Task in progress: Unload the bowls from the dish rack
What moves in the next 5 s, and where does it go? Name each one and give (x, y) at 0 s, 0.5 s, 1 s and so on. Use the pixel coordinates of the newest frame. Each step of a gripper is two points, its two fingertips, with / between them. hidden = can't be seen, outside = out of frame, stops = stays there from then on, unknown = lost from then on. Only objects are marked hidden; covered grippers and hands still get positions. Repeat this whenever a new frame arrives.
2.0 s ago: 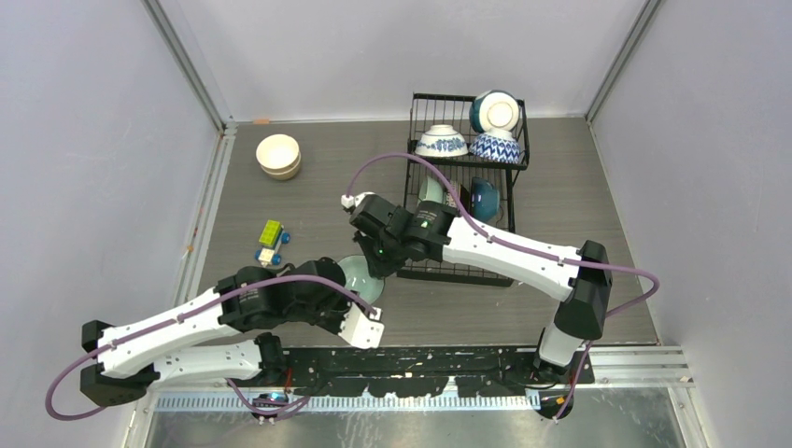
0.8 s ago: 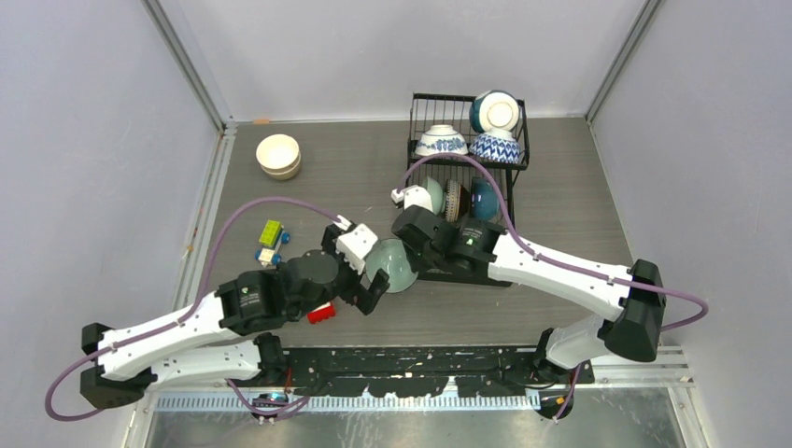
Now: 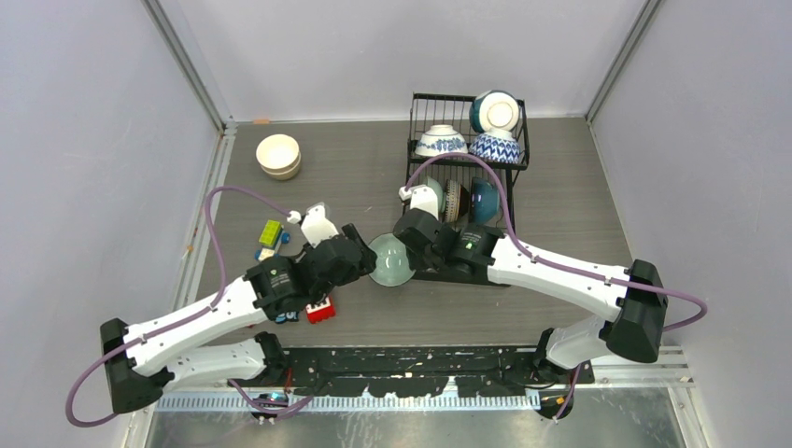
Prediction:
pale green bowl: (390, 260) (386, 256) (383, 255) (378, 255) (358, 250) (337, 245) (333, 228) (331, 199) (342, 176) (346, 166) (348, 162)
robot's left gripper: (351, 263)/(373, 254) (356, 263)/(372, 256) (360, 261)/(367, 258) (360, 261)/(362, 260) (336, 253)/(338, 252) (316, 256)/(317, 255) (318, 245)/(319, 244) (312, 214)/(314, 213) (328, 192)/(329, 190) (336, 182)/(336, 180) (338, 171)/(339, 169)
robot's right gripper: (412, 252)/(414, 252) (410, 252)/(412, 252) (404, 249)/(407, 249) (392, 251)/(413, 247) (392, 248)/(428, 238) (397, 258)/(429, 246) (413, 260)/(442, 246) (427, 272)/(455, 256) stops

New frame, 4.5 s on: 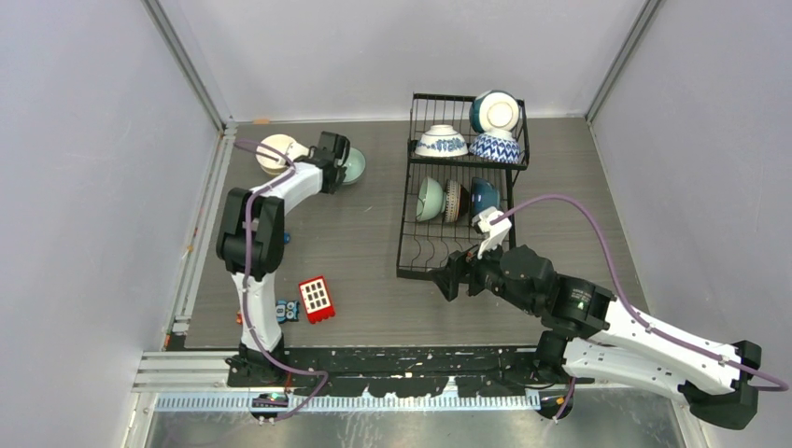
robot's left gripper: (336, 182)/(336, 181) (338, 170)/(339, 169) (340, 175)/(340, 173) (338, 178)/(345, 162) (325, 165)/(345, 136) (323, 191)/(360, 181) (358, 211)/(389, 215) (382, 219)/(409, 223) (400, 216)/(424, 219) (405, 218)/(428, 221) (411, 216)/(433, 219)
robot's right gripper: (430, 272)/(459, 255) (432, 271)/(460, 254) (431, 271)/(460, 255) (433, 269)/(462, 253) (430, 266)/(459, 249) (413, 254)/(445, 240) (419, 233)/(456, 227) (430, 236)/(468, 231) (441, 244)/(478, 237) (442, 247)/(479, 241) (453, 249)/(490, 245)

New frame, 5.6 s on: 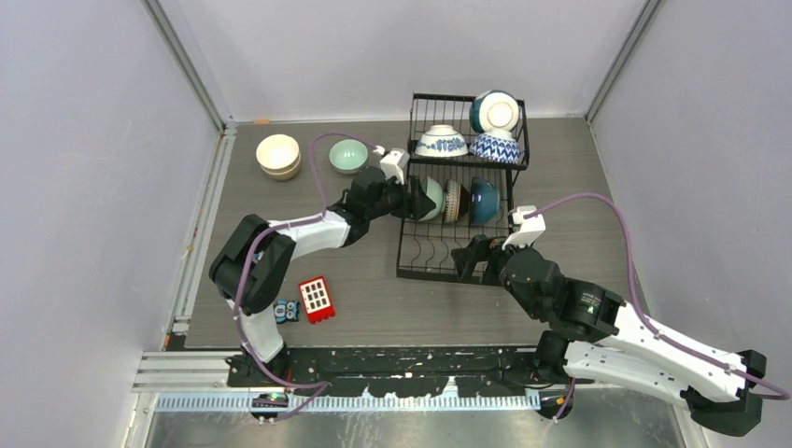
robot's left gripper: (417, 199)/(434, 204) (421, 195)/(434, 198) (428, 194)/(438, 197) (431, 194)/(439, 196) (425, 200)/(437, 203) (429, 208)/(438, 211) (432, 207)/(435, 208) (433, 206)/(436, 207) (430, 205)/(432, 206) (431, 205)/(434, 206) (423, 197)/(425, 197)

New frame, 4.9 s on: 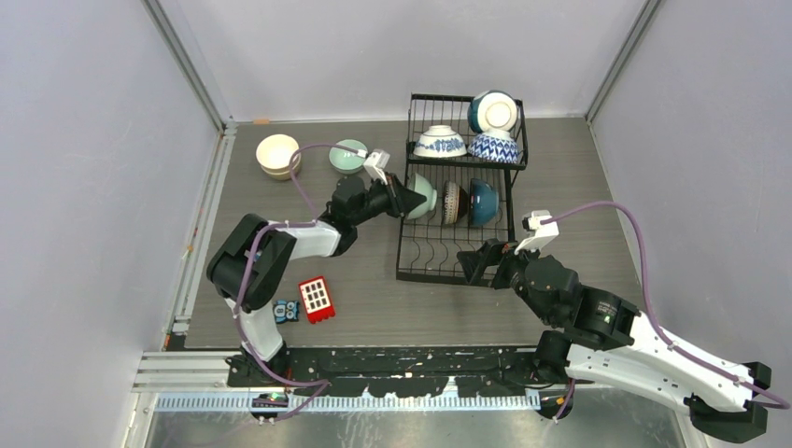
pale green bowl with brown rim: (422, 197) (423, 196) (407, 209) (351, 238) (330, 246) (340, 249) (351, 253) (359, 255) (360, 255) (363, 255) (382, 254)
robot's left gripper: (423, 196)/(425, 197) (424, 195)/(426, 196) (410, 211)/(411, 212) (360, 255)/(362, 257) (340, 270)/(341, 273) (343, 280)/(343, 283) (356, 280)/(355, 283) (358, 280)/(358, 283) (358, 280)/(358, 283) (361, 251)/(362, 289) (357, 229)/(375, 270)
robot's right gripper: (458, 253)/(493, 249) (458, 253)/(493, 249) (454, 250)/(488, 242) (414, 242)/(448, 228) (371, 245)/(406, 229) (349, 243)/(383, 228) (362, 240)/(390, 228) (377, 252)/(392, 245) (376, 251)/(384, 247) (380, 248)/(383, 246) (401, 246)/(404, 245)

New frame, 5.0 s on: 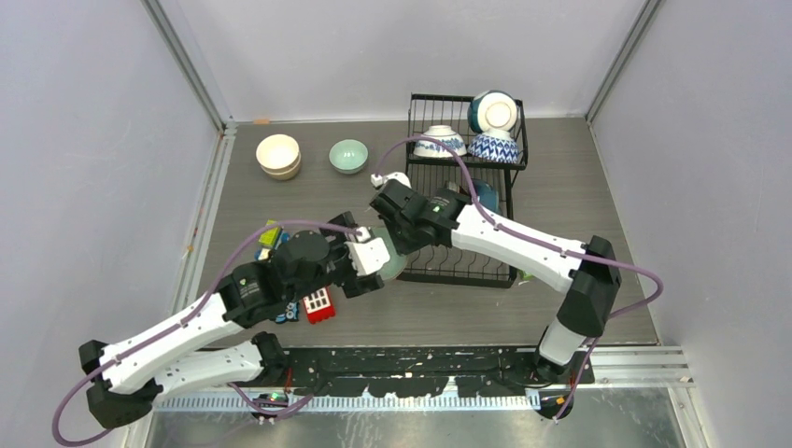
pale green bowl with brown rim: (382, 254) (401, 257) (395, 256) (387, 256) (379, 258) (374, 255) (369, 253) (367, 252) (366, 252) (368, 260) (361, 256)
robot's left gripper: (358, 227)/(377, 268) (359, 218)/(393, 247) (338, 224)/(373, 220) (331, 252)/(361, 236) (323, 249)/(357, 241) (336, 258)/(363, 253) (342, 264)/(359, 260) (344, 260)/(351, 258) (348, 257)/(350, 256) (348, 262)/(349, 262) (341, 258)/(343, 258)
robot's right gripper: (402, 246)/(405, 244) (421, 249)/(424, 248) (415, 249)/(418, 247) (407, 252)/(410, 251) (398, 255)/(401, 254) (394, 252)/(397, 251) (387, 250)/(390, 249) (387, 250)/(390, 250) (386, 250)/(392, 249) (368, 248)/(401, 244) (376, 239)/(413, 232)

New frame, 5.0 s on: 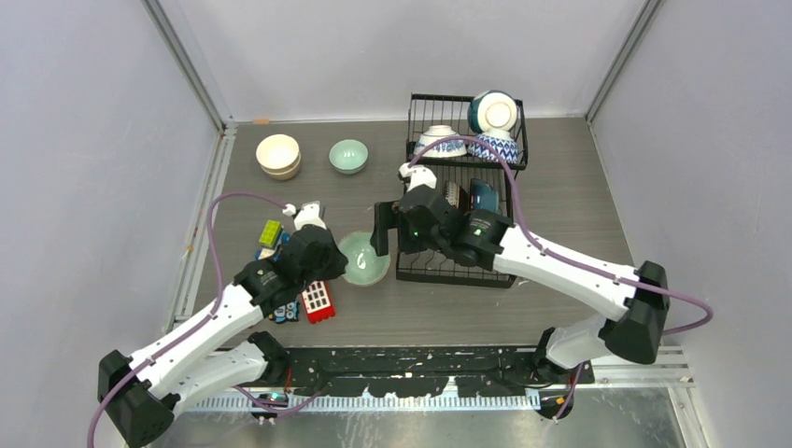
pale green bowl with brown rim: (363, 257) (344, 232) (337, 213) (332, 200) (330, 197) (327, 193) stops
robot's left gripper: (342, 259)/(344, 259) (315, 240)/(316, 239) (313, 221)/(314, 220) (317, 216)/(318, 214) (312, 216)/(313, 215) (310, 208)/(315, 201) (303, 210)/(317, 190) (311, 212)/(339, 198) (300, 247)/(336, 239) (339, 246)/(376, 252) (360, 246)/(395, 257)
robot's right gripper: (374, 240)/(411, 234) (401, 252)/(436, 242) (415, 266)/(448, 254) (424, 268)/(457, 255) (429, 267)/(461, 255) (432, 268)/(465, 255) (432, 262)/(466, 249) (426, 255)/(461, 244) (429, 240)/(466, 237) (445, 234)/(483, 234) (450, 234)/(487, 237)

